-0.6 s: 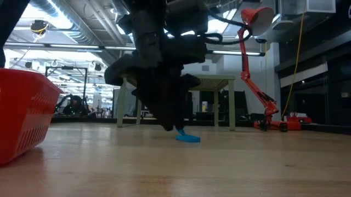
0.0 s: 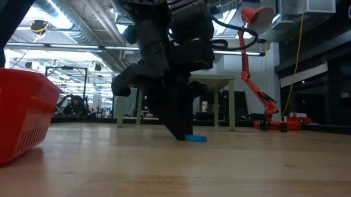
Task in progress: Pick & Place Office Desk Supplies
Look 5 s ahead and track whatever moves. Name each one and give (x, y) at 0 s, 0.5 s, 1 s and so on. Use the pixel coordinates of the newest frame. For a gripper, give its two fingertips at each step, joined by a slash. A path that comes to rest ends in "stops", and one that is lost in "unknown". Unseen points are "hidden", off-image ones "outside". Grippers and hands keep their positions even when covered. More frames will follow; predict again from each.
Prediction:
blue scissors: (190, 137) (150, 95) (116, 51) (48, 20) hidden hidden hidden hidden hidden hidden hidden
left gripper: (180, 140)/(189, 138) (142, 98)/(149, 95) (104, 57)/(111, 54) (33, 24)/(42, 24) outside outside outside outside outside outside outside

